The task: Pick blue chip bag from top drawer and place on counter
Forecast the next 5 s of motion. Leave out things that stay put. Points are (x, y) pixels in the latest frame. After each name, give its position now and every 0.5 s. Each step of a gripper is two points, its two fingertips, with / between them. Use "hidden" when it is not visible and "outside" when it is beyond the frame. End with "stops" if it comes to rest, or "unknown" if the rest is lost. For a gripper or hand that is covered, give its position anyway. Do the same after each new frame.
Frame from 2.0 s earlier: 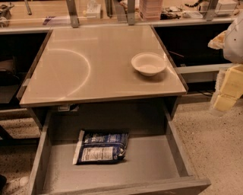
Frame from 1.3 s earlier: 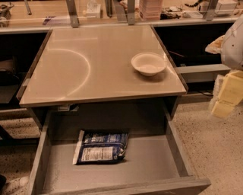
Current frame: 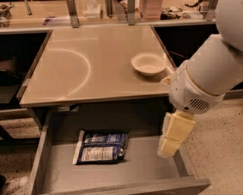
robot gripper: (164, 155)/(160, 83) (139, 158)/(143, 97) (127, 162)/(134, 104) (119, 165)/(128, 110) (106, 167)/(116, 119) (102, 168)/(113, 121) (96, 169)/(107, 125) (95, 172)/(107, 129) (96, 174)/(107, 131) (96, 167)/(104, 139) (96, 161)/(102, 146)

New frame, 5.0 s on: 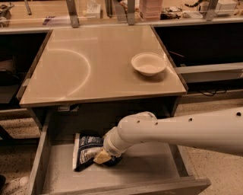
blue chip bag: (98, 151) (100, 150) (106, 145) (114, 136) (117, 128) (118, 118) (112, 104) (100, 85) (88, 74) (78, 66) (71, 61)
robot gripper: (96, 161)/(102, 146) (97, 157)/(101, 150) (103, 151)/(107, 144) (111, 142)/(114, 135) (114, 135)/(117, 128) (113, 126)/(116, 118) (106, 112)/(109, 104) (95, 94)/(98, 85) (84, 82)/(87, 74) (75, 73)/(78, 66) (68, 68)/(71, 61)

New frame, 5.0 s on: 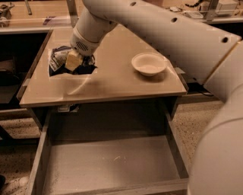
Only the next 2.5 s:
blue chip bag: (71, 61) (70, 63) (68, 66) (69, 66) (69, 67) (70, 68)
robot gripper: (68, 68)/(71, 61) (66, 69)/(69, 62) (65, 72)/(68, 65) (66, 72)/(69, 65) (65, 74)/(70, 61) (64, 76)/(71, 57)

